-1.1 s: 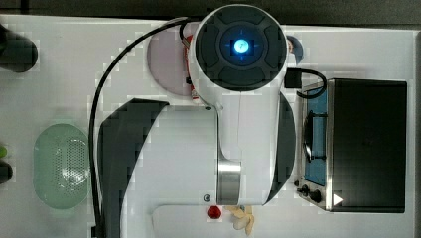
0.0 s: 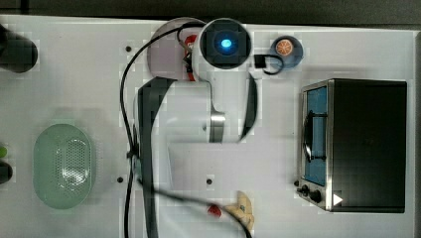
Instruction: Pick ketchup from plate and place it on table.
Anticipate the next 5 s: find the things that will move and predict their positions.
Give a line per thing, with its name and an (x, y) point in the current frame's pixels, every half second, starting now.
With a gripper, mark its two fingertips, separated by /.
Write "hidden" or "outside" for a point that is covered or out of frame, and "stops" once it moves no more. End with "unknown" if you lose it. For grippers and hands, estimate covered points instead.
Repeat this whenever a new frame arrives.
red ketchup bottle: (198, 67) hidden hidden hidden (199, 67) (201, 66) (203, 62) (211, 73) (221, 105) hidden hidden
gripper: (227, 91)/(200, 69) (213, 85)/(186, 76) (215, 72)/(188, 67) (218, 70)/(191, 67) (214, 66)/(189, 63) (212, 66)/(193, 63) (218, 71)/(198, 68) (229, 71)/(203, 67) (233, 114)/(210, 108) (238, 141)/(218, 134) (240, 134)/(214, 124)

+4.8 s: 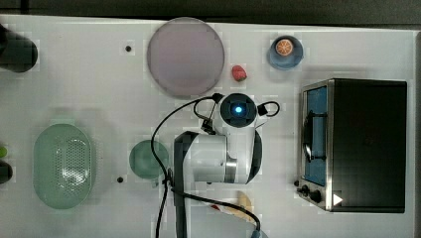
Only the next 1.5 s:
gripper: (242, 139)/(216, 130) (239, 135)/(213, 124) (250, 135)/(224, 112) (260, 118)/(228, 84)

